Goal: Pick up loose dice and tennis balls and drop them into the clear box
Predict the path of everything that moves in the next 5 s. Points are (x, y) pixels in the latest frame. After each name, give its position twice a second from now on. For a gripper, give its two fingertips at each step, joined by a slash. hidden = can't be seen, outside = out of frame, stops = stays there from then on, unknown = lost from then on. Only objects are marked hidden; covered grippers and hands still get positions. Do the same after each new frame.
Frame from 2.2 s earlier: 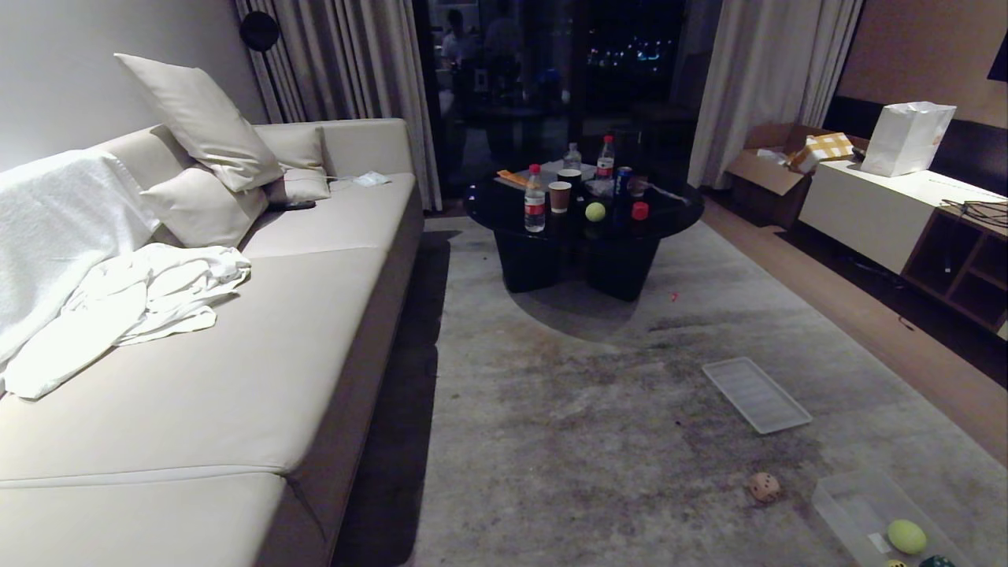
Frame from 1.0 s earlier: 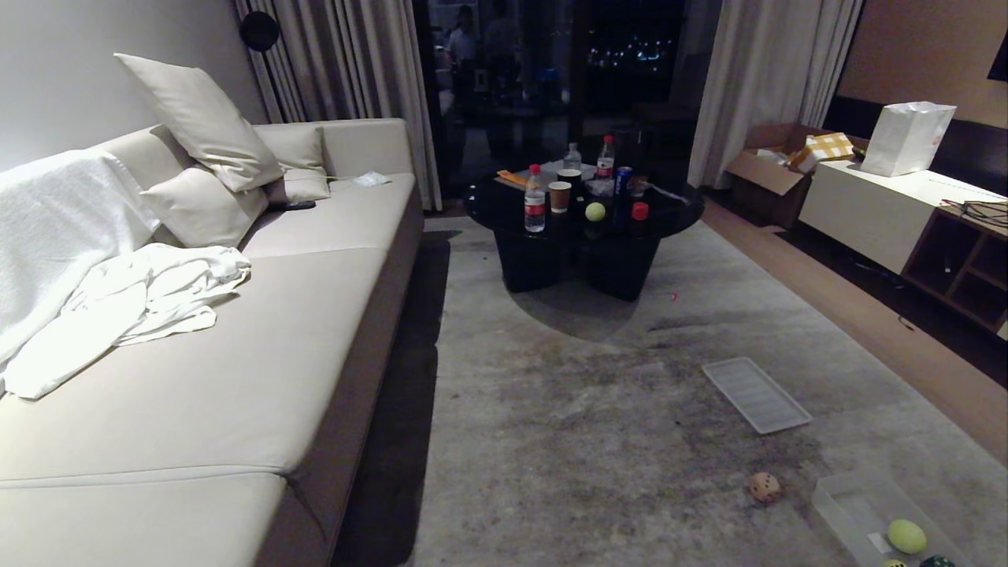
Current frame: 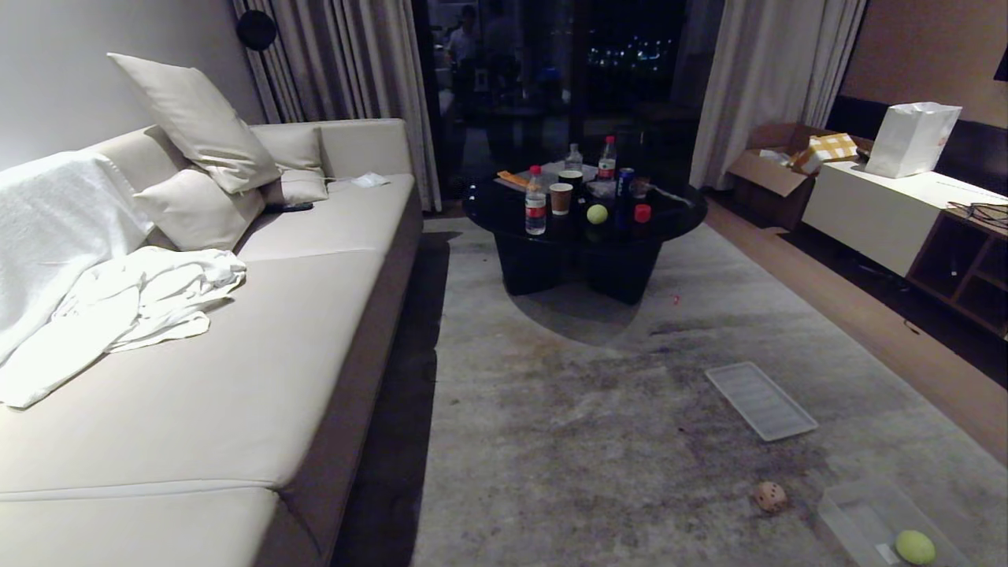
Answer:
pink die with black dots: (770, 496) hidden hidden hidden hidden hidden (673, 505) (670, 523) (668, 542) (672, 550) (676, 554)

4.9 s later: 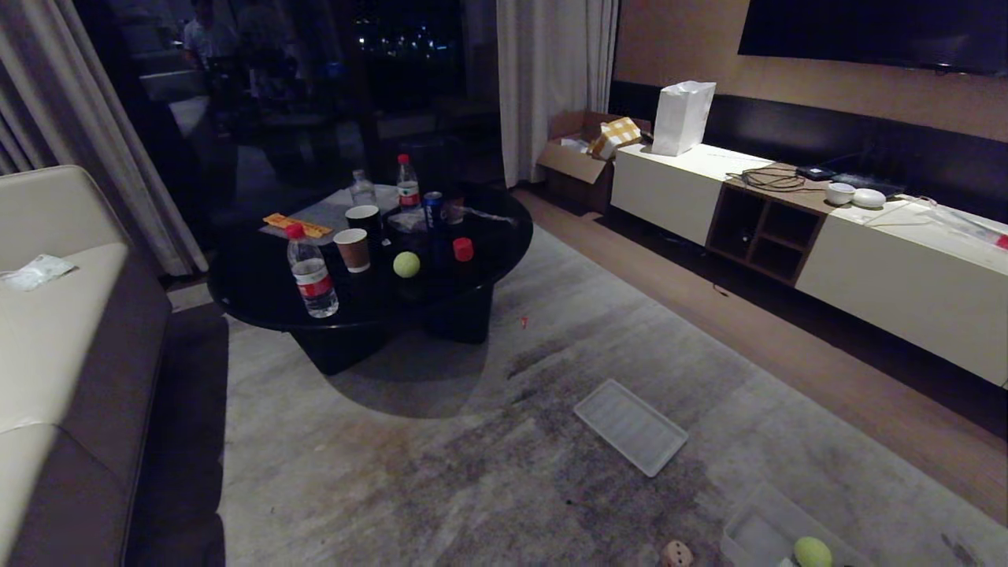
pink die with black dots: (676, 558) (676, 534) (677, 513) (679, 492) (683, 472) (687, 454) (694, 436) (703, 420) (713, 405) (725, 391) (738, 379)

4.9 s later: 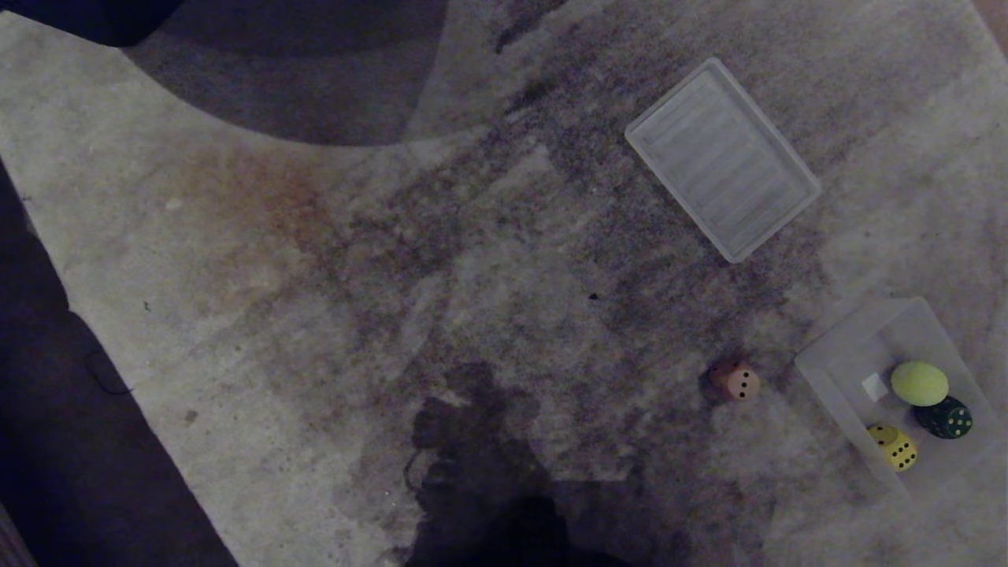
pink die with black dots: (737, 380) (743, 377) (743, 376) (743, 376) (743, 376) (743, 376) (743, 376) (743, 376) (743, 375) (744, 372) (779, 378)
robot's right gripper: outside outside outside (882, 426)/(883, 426) (775, 413)/(814, 416) (743, 430)/(792, 414) (732, 412)/(787, 391) (725, 414)/(774, 381) (717, 400)/(765, 365) (726, 390)/(751, 372) (755, 384)/(783, 371)

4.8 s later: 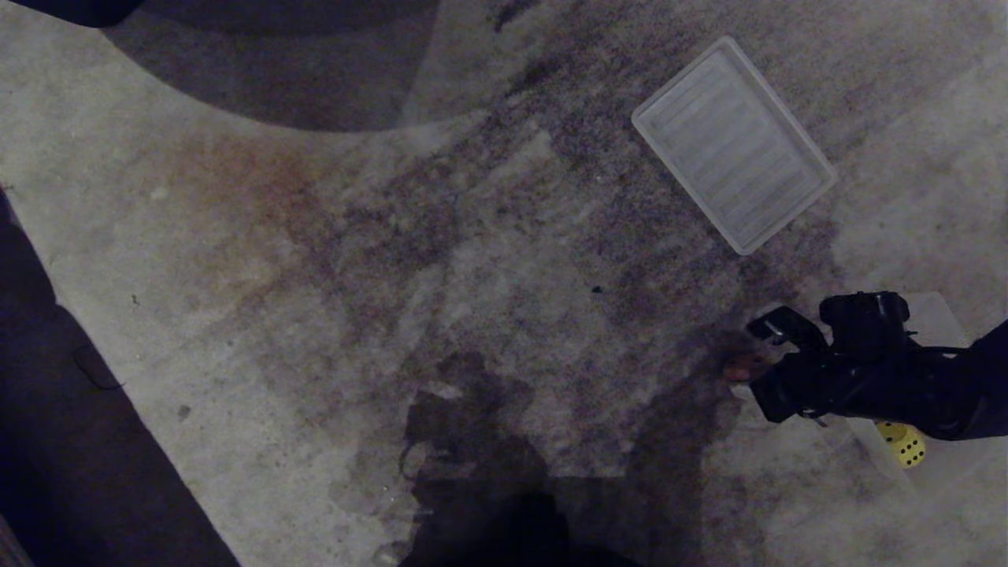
pink die with black dots: (748, 370) (826, 391) (939, 513) (988, 565) (992, 565) hidden hidden hidden hidden hidden hidden
robot's right gripper: (738, 390)/(762, 373) (805, 401)/(841, 393) (943, 550)/(991, 545) outside outside outside stops

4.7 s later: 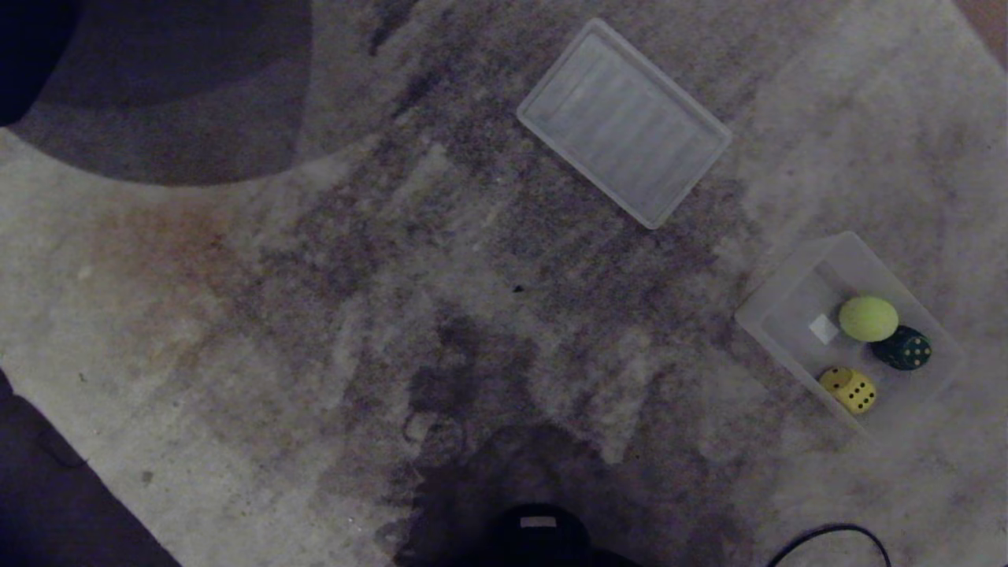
pink die with black dots: hidden hidden hidden hidden hidden (958, 378) (858, 312) (789, 263) (772, 246) (755, 229) (750, 224)
robot's right gripper: outside outside outside outside outside (986, 422)/outside (816, 288)/(851, 301) (757, 268)/(802, 285) (797, 316)/(846, 329) (948, 437)/(949, 437) outside

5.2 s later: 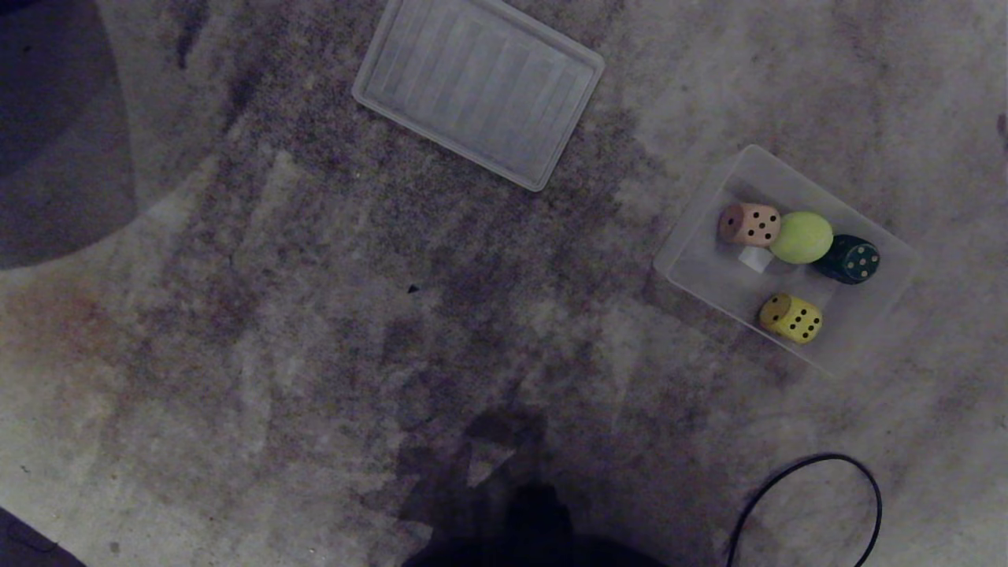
pink die with black dots: (750, 224) (750, 224) (750, 214) (743, 213) (724, 232) (702, 254) (684, 276) (672, 298) (661, 320) (653, 341) (647, 363)

